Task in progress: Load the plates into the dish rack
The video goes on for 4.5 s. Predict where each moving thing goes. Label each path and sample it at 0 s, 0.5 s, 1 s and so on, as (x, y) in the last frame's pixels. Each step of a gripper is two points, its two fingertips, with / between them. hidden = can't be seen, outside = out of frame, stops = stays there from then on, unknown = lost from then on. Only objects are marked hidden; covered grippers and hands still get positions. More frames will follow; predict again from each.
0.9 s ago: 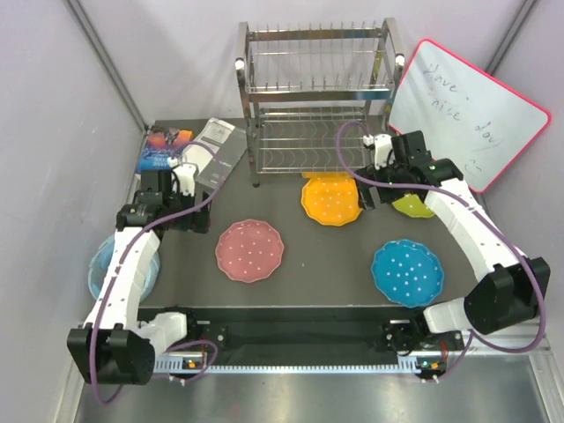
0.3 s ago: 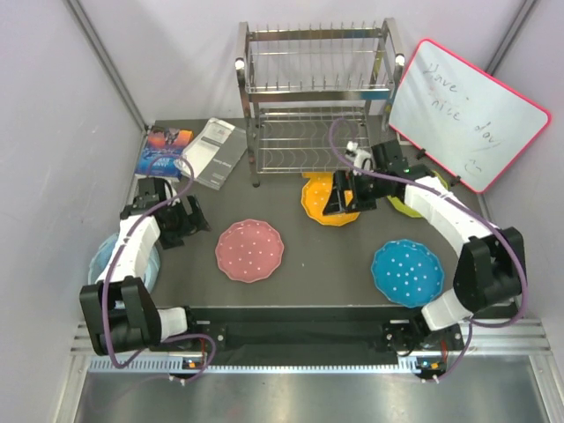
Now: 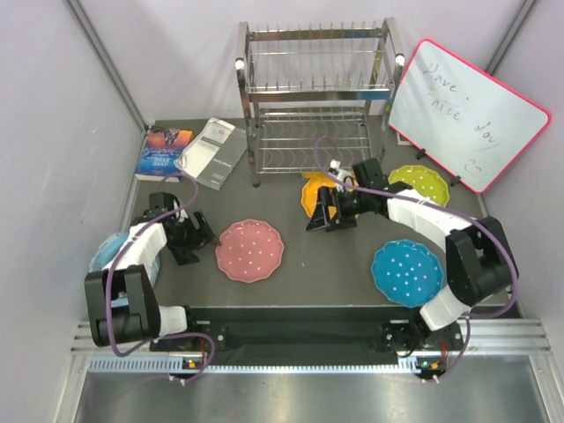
pink dotted plate: (249, 251) (251, 251) (256, 248) (260, 245) (259, 239) (279, 163) (314, 45) hidden hidden (384, 12)
robot's left gripper: (199, 259)/(220, 244) (225, 262)/(241, 248) (230, 261)/(242, 251) (235, 263)/(246, 254) (232, 263)/(247, 253) (210, 197)/(236, 198) (201, 189)/(228, 190) stops
robot's right gripper: (307, 229)/(325, 230) (281, 236)/(299, 239) (272, 239)/(287, 247) (264, 242)/(275, 248) (265, 238)/(268, 238) (288, 168)/(292, 167) (329, 29)/(336, 27) (357, 9)/(365, 8) outside (396, 10)/(403, 10)

